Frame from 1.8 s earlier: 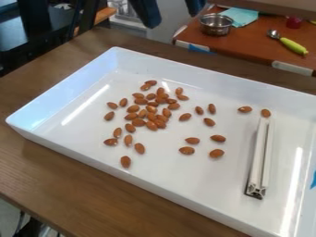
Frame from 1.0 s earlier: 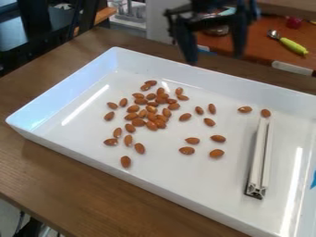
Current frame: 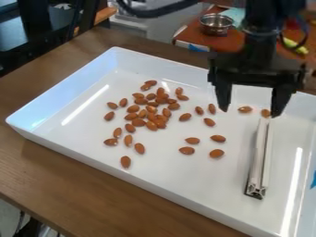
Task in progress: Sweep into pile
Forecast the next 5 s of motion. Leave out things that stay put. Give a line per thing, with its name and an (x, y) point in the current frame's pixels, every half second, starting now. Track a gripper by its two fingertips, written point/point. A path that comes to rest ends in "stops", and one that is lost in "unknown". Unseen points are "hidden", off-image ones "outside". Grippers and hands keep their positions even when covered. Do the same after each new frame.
silver metal bar: (260, 158) (260, 158) (260, 158) (247, 155) (209, 145) (152, 131) (109, 116) (125, 100) (206, 96) (251, 113) (271, 125)
brown almonds: (162, 115) (162, 115) (162, 115) (162, 115) (160, 114) (149, 111) (130, 108) (122, 108) stops
black robot gripper: (224, 111)/(275, 117) (228, 134)/(278, 142) (235, 149)/(276, 157) (230, 153)/(260, 160) (198, 144)/(220, 149) (143, 128)/(161, 133) (100, 112)/(118, 117) (116, 94)/(135, 97) (197, 92)/(220, 94) (242, 114)/(265, 118) (261, 129)/(284, 132)

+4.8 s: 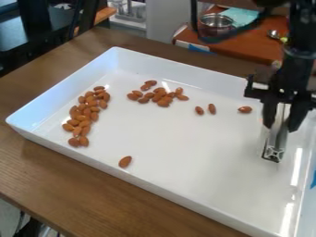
silver metal bar: (278, 124) (261, 128) (230, 124) (184, 108) (158, 100) (139, 96) (128, 93) (155, 92) (183, 119) (156, 138) (102, 116)
brown almonds: (122, 108) (122, 108) (120, 108) (115, 107) (108, 106) (101, 105) (94, 105) stops
black robot gripper: (268, 128)/(291, 132) (251, 130)/(273, 134) (221, 124)/(241, 128) (176, 107)/(195, 110) (151, 98)/(169, 101) (131, 95)/(149, 96) (119, 91)/(138, 93) (145, 89)/(166, 89) (173, 114)/(195, 118) (146, 135)/(165, 141) (92, 109)/(110, 117)

